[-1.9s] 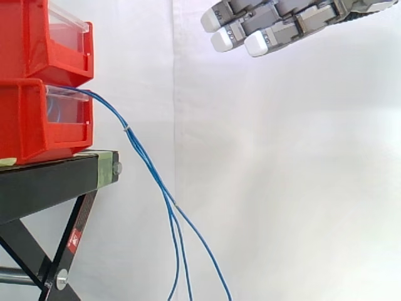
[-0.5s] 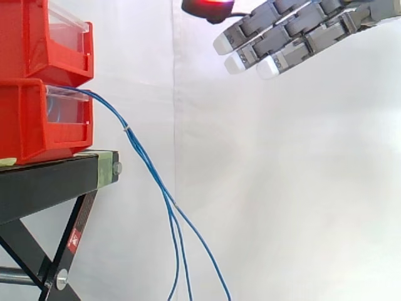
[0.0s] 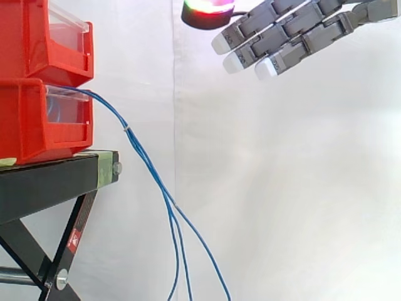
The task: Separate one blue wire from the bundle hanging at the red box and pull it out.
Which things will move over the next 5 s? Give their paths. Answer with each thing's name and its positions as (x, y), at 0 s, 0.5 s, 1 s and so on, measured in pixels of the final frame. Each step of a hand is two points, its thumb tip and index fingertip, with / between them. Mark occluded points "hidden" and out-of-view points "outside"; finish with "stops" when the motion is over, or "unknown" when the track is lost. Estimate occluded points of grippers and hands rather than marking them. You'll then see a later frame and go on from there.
five-fingered robot hand: (258, 0)/(207, 4) (273, 0)/(228, 38) (262, 49)/(222, 88) (248, 93)/(213, 130) (216, 110)/(194, 140) (186, 102)/(166, 130) (157, 93)/(138, 119) (132, 149)/(118, 167) (129, 143)/(116, 164) (118, 121)/(112, 147) (120, 123)/(113, 146)

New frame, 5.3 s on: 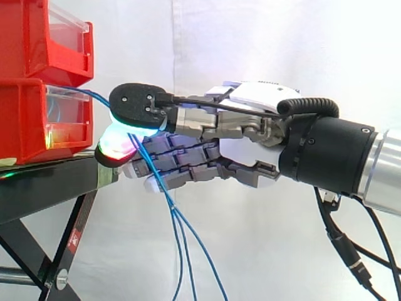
long blue wire: (156, 174) (154, 174) (151, 174) (149, 175) (150, 174) (155, 173) (158, 172) (161, 174) (183, 169) (213, 151) (226, 138)
blue wire: (155, 174) (154, 174) (150, 174) (148, 175) (149, 174) (153, 173) (156, 172) (159, 175) (181, 170) (209, 150) (222, 136)
blue wire: (160, 180) (158, 180) (155, 180) (153, 180) (153, 179) (158, 177) (163, 176) (171, 173) (200, 158) (228, 131) (239, 116)
five-fingered robot hand: (120, 124)/(114, 145) (123, 122)/(116, 142) (123, 128)/(115, 145) (123, 130)/(114, 146) (126, 123)/(113, 139) (134, 122)/(117, 138) (142, 126)/(123, 145) (139, 128)/(122, 148) (139, 121)/(125, 139) (147, 100)/(134, 119) (155, 90)/(143, 110)

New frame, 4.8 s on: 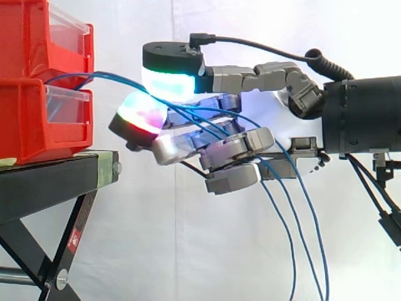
long blue wire: (226, 139) (227, 137) (236, 119) (239, 116) (238, 117) (241, 112) (244, 105) (245, 103) (247, 103) (254, 93) (260, 89)
blue wire: (220, 137) (224, 135) (235, 119) (255, 130) (262, 140) (265, 139) (269, 123) (273, 117) (276, 114) (283, 99) (286, 91)
blue wire: (240, 116) (237, 115) (246, 96) (265, 102) (271, 109) (275, 104) (277, 98) (277, 96) (277, 93) (284, 81) (288, 74)
five-fingered robot hand: (154, 88)/(142, 108) (156, 93)/(145, 114) (163, 73)/(153, 95) (166, 74)/(158, 97) (169, 80)/(162, 101) (178, 91)/(166, 92) (177, 64)/(171, 84) (177, 55)/(173, 80) (178, 50)/(175, 77) (182, 42)/(178, 65) (185, 40)/(180, 58)

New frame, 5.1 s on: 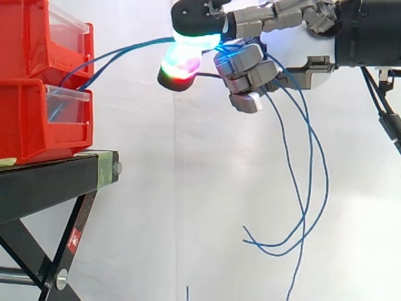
long blue wire: (260, 90) (257, 92) (261, 92) (258, 93) (261, 92) (268, 89) (271, 86) (269, 86) (271, 86) (272, 86) (269, 87)
blue wire: (286, 92) (282, 94) (285, 93) (281, 96) (285, 94) (292, 89) (297, 84) (294, 84) (295, 82) (297, 80) (293, 81)
blue wire: (288, 74) (285, 76) (288, 75) (287, 75) (290, 74) (294, 72) (297, 70) (293, 71) (295, 71) (296, 72) (292, 77)
five-fingered robot hand: (185, 41)/(180, 58) (186, 38)/(180, 60) (186, 25)/(182, 58) (186, 37)/(183, 59) (186, 31)/(184, 59) (186, 27)/(185, 57) (185, 33)/(187, 54) (185, 27)/(186, 53) stops

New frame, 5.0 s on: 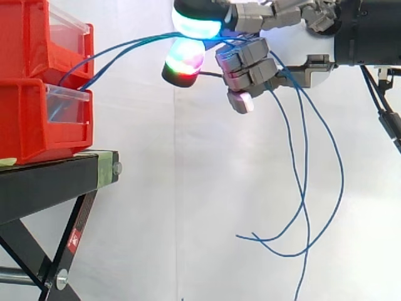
long blue wire: (269, 87) (271, 87) (273, 88) (278, 86) (278, 85) (276, 88) (265, 94) (258, 97) (260, 95) (262, 94) (264, 93)
blue wire: (293, 82) (296, 83) (297, 83) (297, 77) (285, 68) (273, 68) (267, 71) (261, 73) stops
blue wire: (292, 77) (292, 77) (294, 77) (295, 73) (294, 63) (292, 60) (277, 70) (269, 74) (271, 78) (272, 79) (272, 81)
five-fingered robot hand: (185, 28)/(185, 54) (185, 17)/(186, 55) (187, 20)/(189, 56) (193, 22)/(194, 52) (193, 20)/(195, 44) (190, 24)/(193, 40) (194, 28)/(195, 45) (194, 28)/(193, 43) (197, 41)/(189, 41) (198, 42)/(189, 40) (196, 26)/(189, 34)

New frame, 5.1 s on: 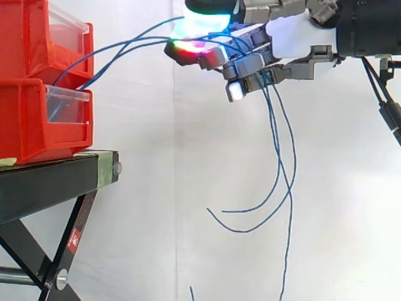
long blue wire: (264, 93) (264, 97) (261, 94) (261, 95) (258, 91) (250, 96) (247, 109) (265, 118) (283, 92) (283, 92) (288, 103)
blue wire: (263, 75) (263, 75) (266, 77) (271, 81) (268, 87) (259, 98) (254, 115) (271, 133) (254, 125) (192, 145) (194, 147)
blue wire: (272, 82) (272, 82) (274, 84) (278, 86) (279, 89) (211, 131) (114, 185) (87, 184) (93, 184) stops
five-fingered robot hand: (195, 23)/(189, 33) (197, 12)/(189, 33) (198, 14)/(190, 37) (197, 22)/(192, 43) (197, 25)/(193, 45) (204, 49)/(201, 68) (219, 88)/(217, 106) (241, 106)/(241, 123) (259, 79)/(257, 95) (258, 80)/(258, 99) (264, 93)/(264, 112)

